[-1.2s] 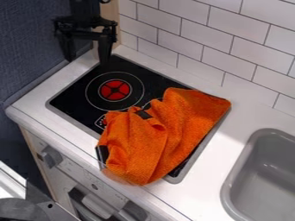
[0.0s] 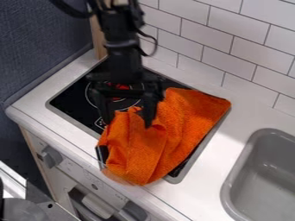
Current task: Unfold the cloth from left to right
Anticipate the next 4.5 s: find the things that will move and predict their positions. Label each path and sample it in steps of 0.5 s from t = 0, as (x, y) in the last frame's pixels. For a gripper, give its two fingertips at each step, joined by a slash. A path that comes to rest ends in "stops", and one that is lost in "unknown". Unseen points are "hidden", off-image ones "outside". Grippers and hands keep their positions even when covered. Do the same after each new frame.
orange cloth: (159, 132) (159, 132) (159, 132) (159, 132) (163, 143) (172, 159) (178, 163) (183, 165) (186, 166) (186, 166)
black robot gripper: (108, 124)/(147, 127) (116, 137)/(148, 140) (124, 150)/(148, 152) (131, 153)/(145, 157) (153, 189)/(163, 194) (184, 218)/(194, 219) (195, 215)/(212, 219) (200, 208)/(226, 219) (199, 178)/(234, 197) (189, 126)/(234, 149)

